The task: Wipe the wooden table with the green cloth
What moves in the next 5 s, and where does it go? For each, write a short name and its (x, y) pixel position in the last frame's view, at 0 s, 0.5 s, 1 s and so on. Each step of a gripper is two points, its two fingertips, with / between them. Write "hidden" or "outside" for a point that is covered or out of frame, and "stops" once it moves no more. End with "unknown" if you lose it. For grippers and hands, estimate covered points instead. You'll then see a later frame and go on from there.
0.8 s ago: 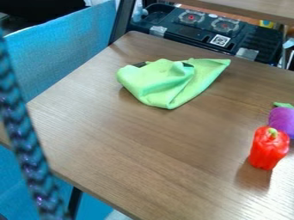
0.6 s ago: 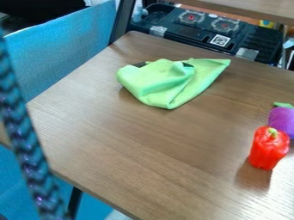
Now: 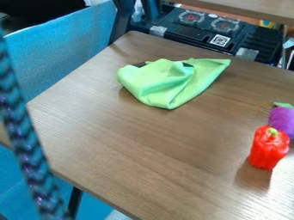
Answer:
green cloth: (169, 80) (169, 80) (169, 80) (169, 80) (169, 81) (151, 98) (133, 115) (134, 111) (157, 98) (182, 86) (187, 83)
black robot gripper: (128, 15)/(154, 21) (126, 41)/(149, 48) (127, 61)/(148, 70) (139, 66)/(160, 74) (141, 79)/(163, 87) (123, 94)/(143, 105) (105, 108)/(123, 124) (106, 104)/(125, 118) (128, 93)/(148, 105) (153, 82)/(174, 93) (158, 79)/(178, 90)

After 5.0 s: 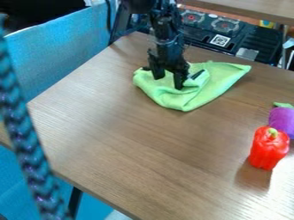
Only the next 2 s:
green cloth: (187, 83) (154, 100) (141, 107) (158, 102) (175, 96)
black robot gripper: (158, 79)/(178, 90) (126, 93)/(143, 107) (113, 99)/(129, 114) (131, 92)/(146, 108) (149, 86)/(164, 101)

